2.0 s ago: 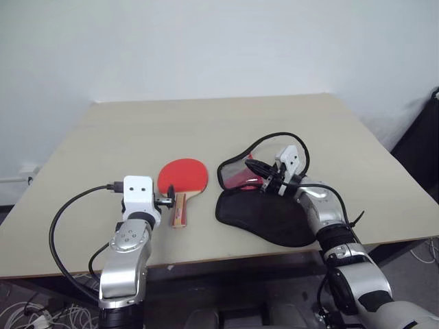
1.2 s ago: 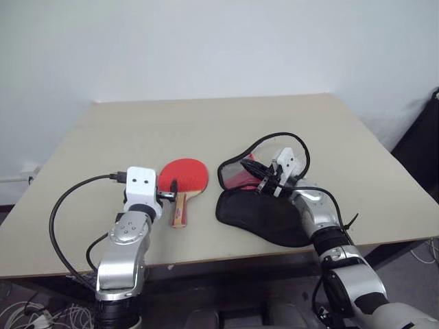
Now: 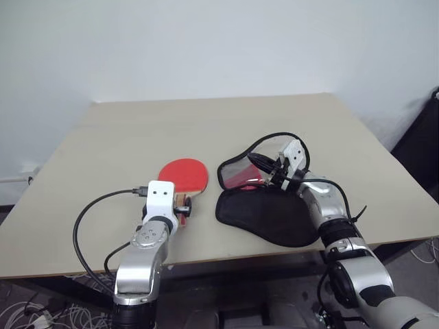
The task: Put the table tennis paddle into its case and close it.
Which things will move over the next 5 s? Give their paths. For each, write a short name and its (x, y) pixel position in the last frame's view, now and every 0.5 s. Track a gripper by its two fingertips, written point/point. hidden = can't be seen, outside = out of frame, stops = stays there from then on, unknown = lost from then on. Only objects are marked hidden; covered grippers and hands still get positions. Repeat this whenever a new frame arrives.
red table tennis paddle: (182, 186) (182, 186) (182, 186) (182, 186) (184, 186) (180, 172) (195, 153) (240, 161) (272, 191) (278, 208) (279, 212)
left gripper: (155, 195)/(189, 197) (160, 207)/(194, 209) (164, 202)/(196, 204) (171, 203)/(189, 204) (176, 202)/(187, 203) (173, 190)/(185, 191) (181, 174)/(192, 177) (209, 176)/(217, 186) (230, 190)/(232, 204) (237, 195)/(236, 208) (242, 195)/(241, 209)
right gripper: (248, 156)/(250, 153) (254, 160)/(257, 156) (255, 159)/(258, 156) (257, 160)/(259, 156) (257, 160)/(259, 156) (257, 159)/(259, 156) (277, 142)/(280, 139) (306, 121)/(310, 119) (316, 123)/(319, 120) (326, 128)/(330, 126) (328, 132)/(332, 129)

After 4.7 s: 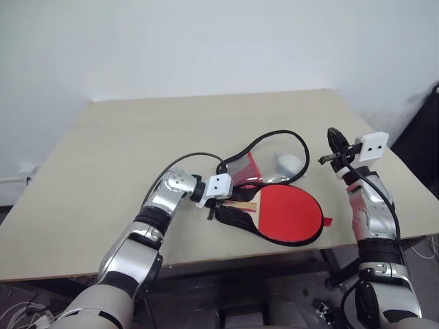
left gripper: (239, 195)/(238, 209) (245, 194)/(243, 209) (249, 190)/(247, 208) (250, 182)/(251, 205) (244, 170)/(250, 191) (233, 163)/(244, 181) (231, 161)/(244, 176) (226, 159)/(240, 171) (222, 156)/(236, 167) (211, 140)/(227, 148) (206, 133)/(221, 137)
right gripper: (328, 130)/(332, 127) (328, 132)/(332, 130) (327, 134)/(331, 131) (325, 135)/(329, 132) (314, 141)/(321, 139) (303, 148)/(312, 145) (301, 146)/(303, 143) (301, 149)/(303, 146) (301, 152)/(303, 148) (297, 158)/(299, 155) (292, 174)/(295, 171)

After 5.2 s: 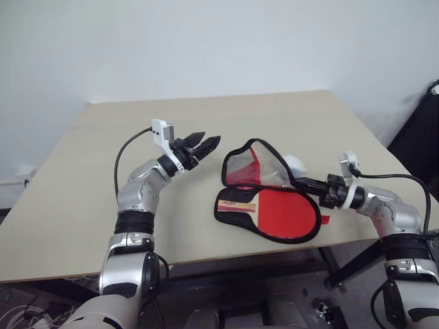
black and red paddle case with clear cover: (267, 195) (268, 198) (270, 201) (269, 209) (270, 212) stops
left gripper: (205, 132)/(221, 136) (207, 133)/(222, 137) (209, 133)/(224, 138) (212, 135)/(228, 140) (223, 143)/(238, 151) (239, 163)/(252, 178) (243, 177)/(252, 198) (224, 176)/(234, 197) (246, 172)/(254, 196) (264, 188)/(268, 204) (276, 191)/(279, 197)
right gripper: (291, 182)/(294, 179) (295, 195)/(297, 191) (300, 208)/(302, 204) (307, 228)/(308, 209) (311, 228)/(315, 210) (304, 178)/(311, 169) (290, 163)/(302, 155) (282, 164)/(297, 157) (286, 163)/(303, 157) (290, 162)/(309, 156) (294, 161)/(315, 156)

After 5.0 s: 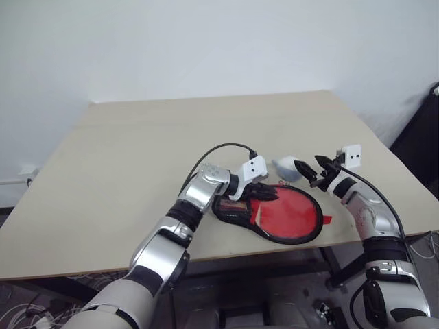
blue and white plush zipper charm: (289, 169) (289, 169) (289, 169) (289, 169) (289, 168) (288, 168) (286, 167) (287, 167) (289, 168) (299, 170) (309, 171)
left gripper: (276, 191)/(279, 197) (274, 202)/(276, 208) (276, 202)/(278, 207) (277, 199)/(279, 205) (277, 198)/(279, 204) (277, 200)/(279, 205) (276, 200)/(278, 206) (276, 200)/(278, 206) stops
right gripper: (294, 161)/(315, 156) (296, 160)/(316, 156) (295, 162)/(316, 157) (293, 162)/(314, 157) (289, 164)/(310, 158) (284, 166)/(304, 160) (279, 168)/(297, 161) (284, 169)/(296, 163) (290, 170)/(295, 166) (300, 172)/(304, 168) (311, 173)/(315, 169)

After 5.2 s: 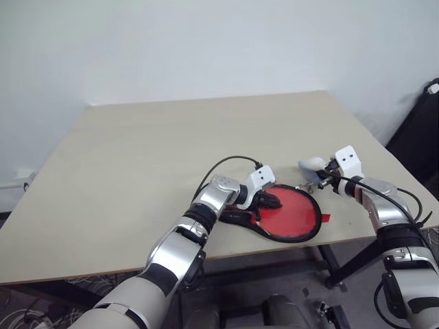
blue and white plush zipper charm: (314, 171) (325, 174) (333, 182) (340, 189) (344, 199) (348, 207) (348, 217) (344, 226) (336, 237) (323, 244) (306, 249)
right gripper: (316, 173)/(320, 169) (329, 177)/(332, 172) (337, 185)/(340, 180) (344, 192)/(347, 188) (348, 202)/(350, 197) (352, 210)/(355, 205) (352, 221)/(355, 215) (348, 230)/(351, 223) (342, 241)/(344, 233) (330, 248)/(332, 240) (314, 251)/(316, 243)

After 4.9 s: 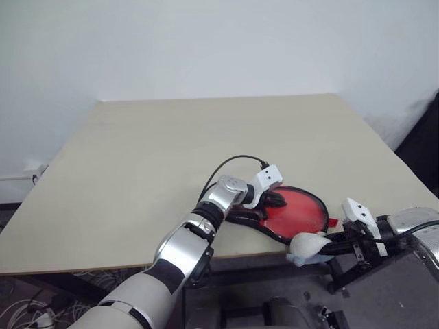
red table tennis paddle: (285, 213) (285, 213) (285, 213) (284, 213) (283, 213) (278, 213) stops
black and red paddle case with clear cover: (279, 214) (278, 214) (278, 214) (277, 214) (276, 214) (272, 213) stops
blue and white plush zipper charm: (309, 249) (293, 248) (277, 241) (258, 226) (246, 221) (239, 216) (235, 219) (233, 228) (236, 230) (237, 227) (237, 223)
left gripper: (284, 199)/(287, 204) (283, 199)/(286, 204) (283, 199)/(286, 204) (284, 199)/(287, 204) (283, 199)/(286, 204) (279, 198)/(282, 203) (274, 194)/(277, 200) (268, 188)/(271, 194) (247, 157)/(250, 161) (241, 178)/(243, 183) (239, 212)/(240, 218)
right gripper: (318, 252)/(319, 243) (300, 250)/(302, 242) (283, 243)/(285, 236) (263, 229)/(265, 221) (252, 223)/(254, 217) (241, 218)/(245, 213) (236, 218)/(240, 208) (230, 221)/(236, 199) (234, 222)/(240, 200) (235, 218)/(243, 198) (237, 213)/(245, 194)

